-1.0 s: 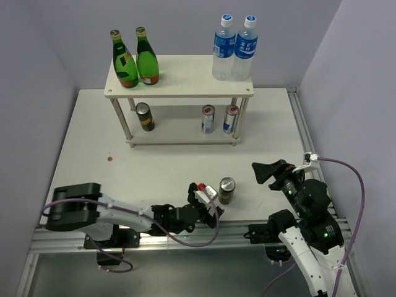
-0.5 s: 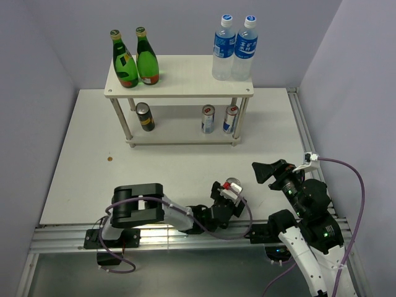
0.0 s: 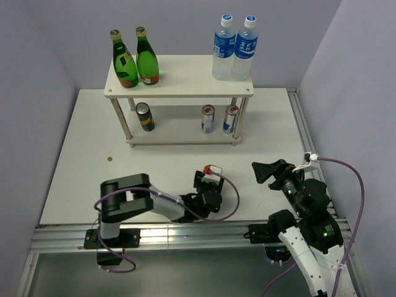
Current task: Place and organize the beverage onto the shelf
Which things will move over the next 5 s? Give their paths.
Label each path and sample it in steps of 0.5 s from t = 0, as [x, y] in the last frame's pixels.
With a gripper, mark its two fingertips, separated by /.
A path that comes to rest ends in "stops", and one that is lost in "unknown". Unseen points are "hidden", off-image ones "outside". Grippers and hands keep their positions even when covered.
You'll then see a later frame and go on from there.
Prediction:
black and yellow can: [211, 179] [179, 147] [174, 130] [171, 119] [166, 112] [165, 110] stops
black and yellow can: [145, 117] [145, 117] [145, 116] [144, 109] [145, 108] [144, 108] [139, 108] stops
green glass bottle: [124, 62] [124, 62] [124, 61] [124, 55] stops
robot's left gripper: [204, 171]/[217, 174] [170, 146]/[183, 146] [168, 132]/[180, 132] [163, 122]/[176, 121] [157, 112]/[169, 111] [156, 112]/[168, 110] [152, 109]/[172, 105] [154, 113]/[174, 109] [157, 138]/[179, 134] [137, 152]/[163, 147] [81, 146]/[106, 135]
robot's right gripper: [253, 161]/[269, 165] [253, 161]/[269, 164] [253, 161]/[269, 164] [252, 161]/[268, 165] [252, 161]/[268, 165] [252, 160]/[268, 164] [252, 160]/[268, 164] [252, 160]/[268, 164] [253, 160]/[269, 164] [255, 145]/[272, 147] [270, 116]/[291, 123]

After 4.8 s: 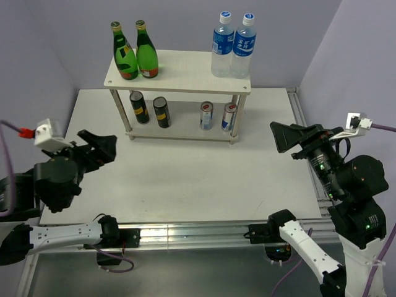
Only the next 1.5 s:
robot's left gripper: [93, 145]/[116, 136] [86, 144]/[113, 134] [109, 132]/[138, 128] [98, 125]/[125, 117]
robot's right gripper: [271, 119]/[290, 122] [247, 120]/[269, 123] [231, 126]/[255, 126] [234, 126]/[259, 126]

